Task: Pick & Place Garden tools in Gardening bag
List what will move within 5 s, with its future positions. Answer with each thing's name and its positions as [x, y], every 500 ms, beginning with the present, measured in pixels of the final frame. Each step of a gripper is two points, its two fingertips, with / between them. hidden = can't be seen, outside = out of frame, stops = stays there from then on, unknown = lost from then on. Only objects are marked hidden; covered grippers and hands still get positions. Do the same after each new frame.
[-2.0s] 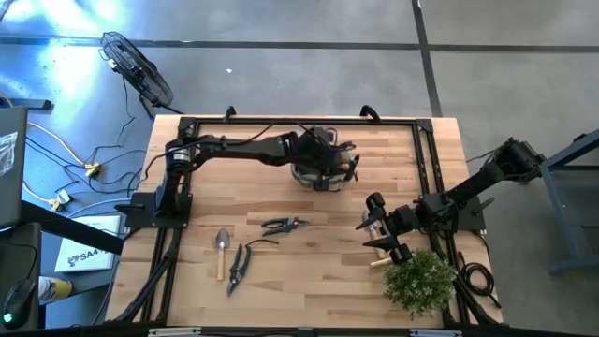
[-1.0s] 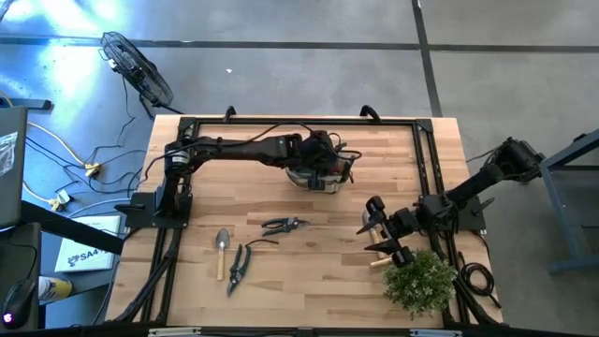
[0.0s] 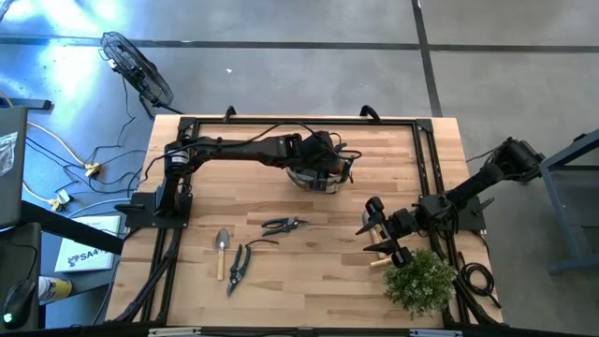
beige and green gardening bag: [319, 168] [319, 168] [319, 168] [319, 168] [319, 168] [319, 168] [319, 168] [318, 168] [324, 177] stops
red item with white tag: [325, 166] [323, 165] [323, 165] [323, 165] [323, 165] [323, 165] [323, 165] [323, 166] [326, 174] [322, 179] [322, 180]
robot's left gripper: [335, 157]/[334, 167] [329, 140]/[330, 150] [291, 169]/[291, 179] [273, 154]/[273, 165] [266, 122]/[269, 131] [278, 99]/[284, 107] [294, 122]/[299, 129] [301, 144]/[305, 150] [306, 170]/[308, 177] [299, 183]/[301, 191] [289, 175]/[291, 184]
robot's right gripper: [364, 249]/[357, 235] [363, 249]/[356, 236] [362, 251]/[355, 238] [356, 248]/[351, 235] [346, 232]/[345, 221] [339, 229]/[338, 218] [331, 209]/[334, 199] [335, 190]/[340, 181] [340, 179]/[347, 170] [343, 172]/[349, 164] [346, 187]/[352, 178]

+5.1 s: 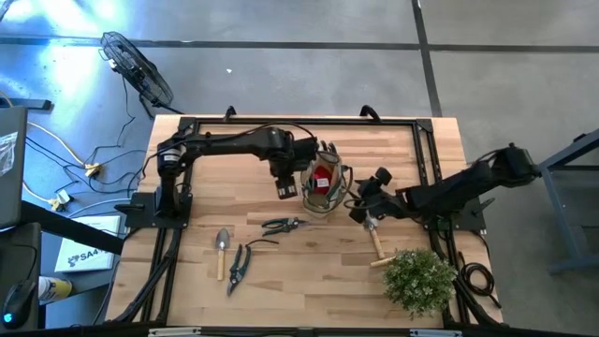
robot's left gripper: [284, 175]/[286, 184] [270, 186]/[270, 195] [278, 196]/[274, 206] [273, 209]/[270, 219] [270, 219]/[269, 229] [270, 217]/[272, 226] [270, 220]/[270, 229] [270, 221]/[271, 229] [270, 225]/[270, 227] [260, 214]/[261, 216] [263, 195]/[262, 197]
robot's right gripper: [348, 190]/[355, 181] [352, 207]/[356, 197] [354, 214]/[357, 204] [354, 214]/[357, 204] [353, 214]/[356, 203] [352, 215]/[355, 205] [352, 215]/[355, 205] [352, 215]/[355, 205] [352, 215]/[355, 205] [351, 227]/[352, 215] [352, 230]/[352, 219]

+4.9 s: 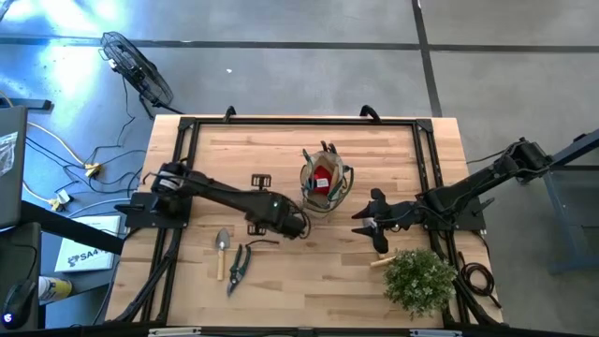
green-handled pointed snips: hidden [274, 199] [283, 188] [298, 184] [299, 180] [302, 179] [305, 176] [307, 172] [307, 172] [308, 175] [309, 184]
robot's left gripper: [257, 196]/[257, 198] [273, 190]/[272, 192] [292, 179]/[290, 179] [303, 173]/[301, 173] [303, 172]/[301, 173] [307, 174]/[304, 174] [310, 170]/[308, 171] [311, 163]/[309, 163] [311, 162]/[308, 163] [312, 168]/[309, 169] [313, 177]/[311, 177]
robot's right gripper: [352, 230]/[352, 219] [353, 238]/[351, 226] [354, 243]/[351, 231] stops

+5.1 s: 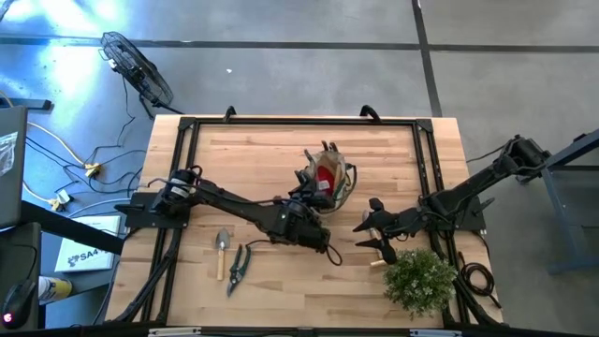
green-handled pointed snips: [310, 185] [312, 186] [315, 187] [317, 188] [318, 190] [319, 191] [322, 192] [325, 195] [327, 197] stops
robot's left gripper: [313, 178]/[311, 179] [313, 173]/[311, 173] [315, 178]/[312, 179] [322, 181]/[319, 182] [323, 186]/[320, 186] [324, 187]/[320, 187] [327, 189]/[323, 189] [333, 189]/[329, 190] [335, 191]/[332, 192] stops
robot's right gripper: [356, 244]/[353, 232] [356, 244]/[353, 232] [356, 244]/[353, 232] [356, 243]/[353, 231] [356, 243]/[354, 231] [354, 236]/[353, 224] [354, 236]/[353, 224] [354, 236]/[353, 224] [355, 236]/[354, 224] [348, 217]/[350, 206] [343, 210]/[344, 198]

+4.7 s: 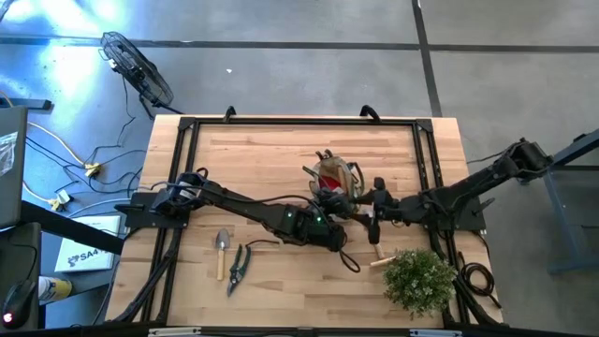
green-handled pointed snips: [328, 198] [329, 198] [330, 198] [331, 198] [331, 199] [331, 199] [332, 201] [334, 202] [335, 204] [339, 207] [341, 210]
robot's left gripper: [337, 192]/[333, 193] [338, 192]/[334, 193] [339, 193]/[335, 194] [339, 191]/[335, 192] [339, 191]/[335, 192] [340, 191]/[336, 192] [339, 190]/[336, 191] [343, 189]/[337, 191] [336, 179]/[327, 184] [304, 149]/[306, 159] [300, 163]/[304, 179]
robot's right gripper: [346, 213]/[347, 202] [342, 206]/[343, 194] [338, 207]/[338, 196] [331, 210]/[331, 198] [332, 208]/[332, 201] [332, 206]/[332, 204] [332, 205]/[332, 203] [333, 205]/[333, 203] [333, 208]/[333, 206] [340, 211]/[341, 209] [346, 217]/[347, 215]

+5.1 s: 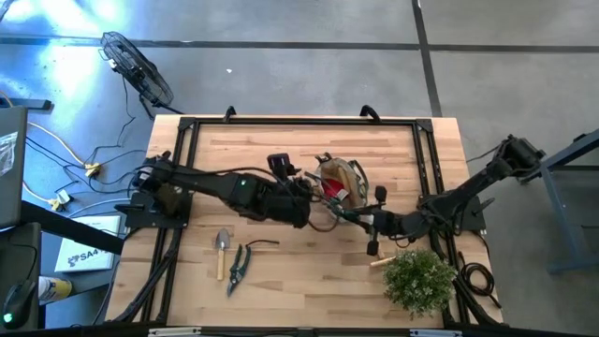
beige and green gardening bag: [340, 188] [340, 188] [338, 188] [338, 188] [339, 188] [337, 187] [338, 185] [338, 184] [339, 181] [341, 177] [343, 174]
red item with white tag: [334, 189] [334, 189] [333, 189] [332, 189] [334, 189] [333, 188] [333, 186] [334, 184] [335, 181] [336, 179] [339, 177]
green-handled pointed snips: [342, 211] [341, 209] [341, 203] [341, 201] [341, 206] [341, 203] [341, 199] [342, 198] [343, 195] [345, 190] [349, 186]
robot's left gripper: [300, 168]/[304, 184] [301, 179]/[304, 196] [299, 207]/[299, 222] [305, 227]/[304, 242] [304, 228]/[303, 243] stops
robot's right gripper: [346, 217]/[346, 214] [342, 214]/[342, 212] [343, 208]/[343, 205] [340, 204]/[340, 201] [339, 212]/[339, 210] [341, 210]/[342, 207] [341, 204]/[341, 202] [341, 205]/[342, 200] [343, 203]/[347, 193] [356, 188]/[363, 180] [361, 179]/[370, 171]

